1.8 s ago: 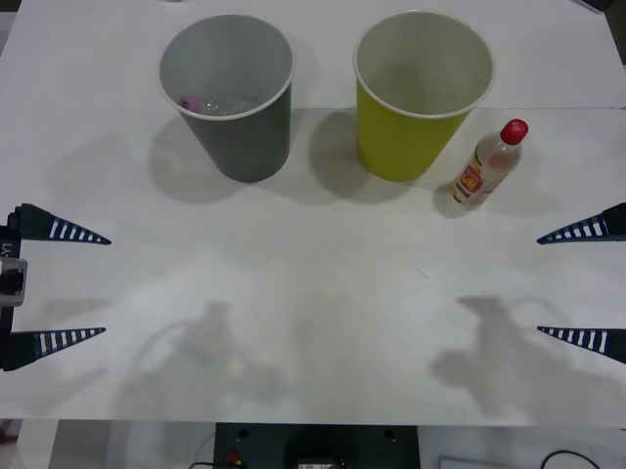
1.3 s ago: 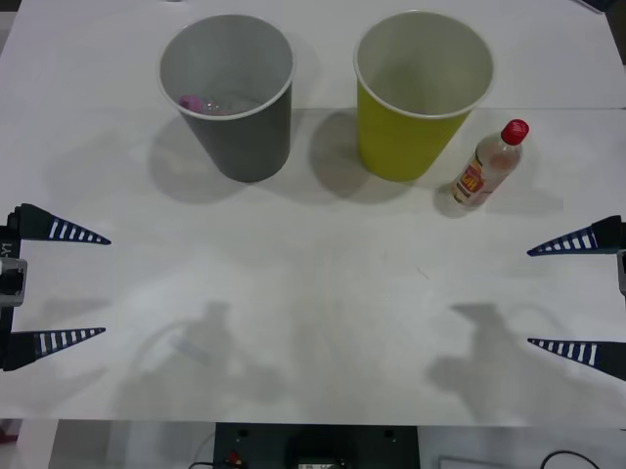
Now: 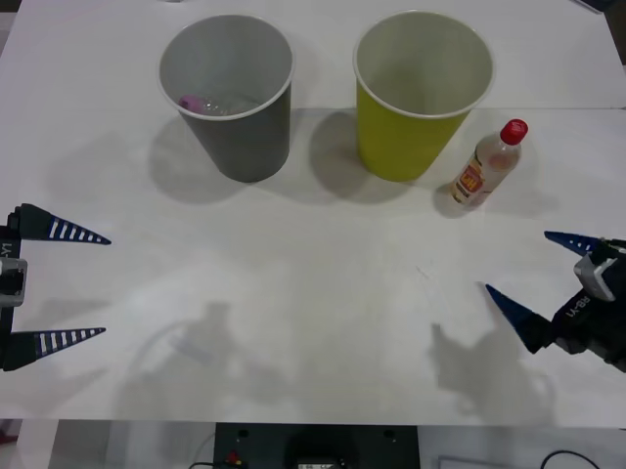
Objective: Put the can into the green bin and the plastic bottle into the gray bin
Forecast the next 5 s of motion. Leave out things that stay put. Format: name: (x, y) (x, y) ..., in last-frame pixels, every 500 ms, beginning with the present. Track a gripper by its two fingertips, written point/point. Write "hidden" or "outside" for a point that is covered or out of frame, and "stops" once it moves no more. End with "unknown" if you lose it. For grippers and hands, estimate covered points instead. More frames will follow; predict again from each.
plastic bottle with red cap: (487, 167) (487, 167) (487, 167) (487, 167) (487, 167) (487, 167) (487, 167) (487, 167) (490, 166) (493, 169) (494, 182)
robot's right gripper: (492, 286)/(545, 237) (487, 265)/(554, 241) (490, 245)/(556, 232) (485, 221)/(549, 211) (476, 196)/(539, 189) (463, 180)/(524, 173) (457, 168)/(517, 162) (455, 164)/(509, 158) (475, 162)/(487, 160) (478, 165)/(490, 163) (477, 182)/(488, 177)

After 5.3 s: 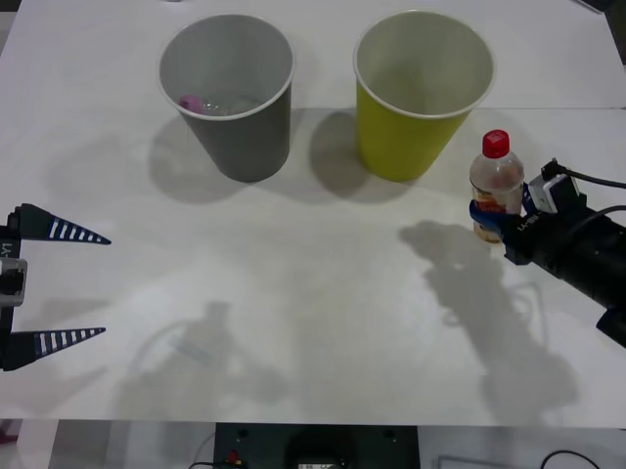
plastic bottle with red cap: (495, 189) (507, 196) (517, 167) (481, 111) (414, 63) (343, 21) (278, 4) (236, 4) (220, 21) (246, 68) (246, 67)
robot's right gripper: (477, 195)/(488, 187) (485, 209)/(492, 199) (492, 188)/(500, 179) (455, 134)/(463, 123) (393, 88)/(401, 76) (324, 29)/(332, 18) outside outside (187, 20)/outside (172, 34)/outside (218, 43)/outside

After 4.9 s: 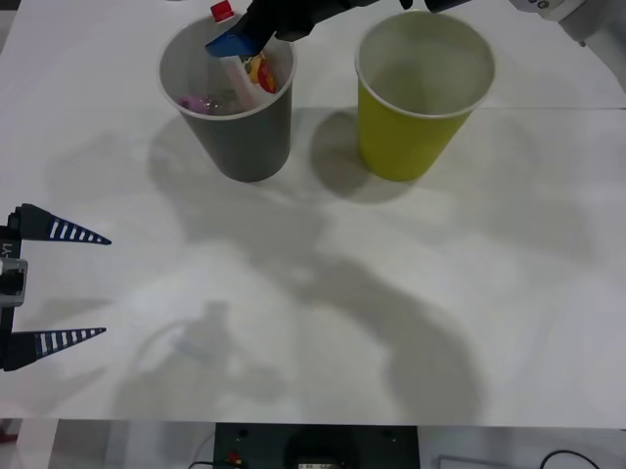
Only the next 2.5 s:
robot's right gripper: (209, 39)/outside (295, 86)/(327, 18) (421, 178)/(434, 98) (499, 247)/(508, 162) (548, 297)/(554, 212) (572, 317)/(574, 232)

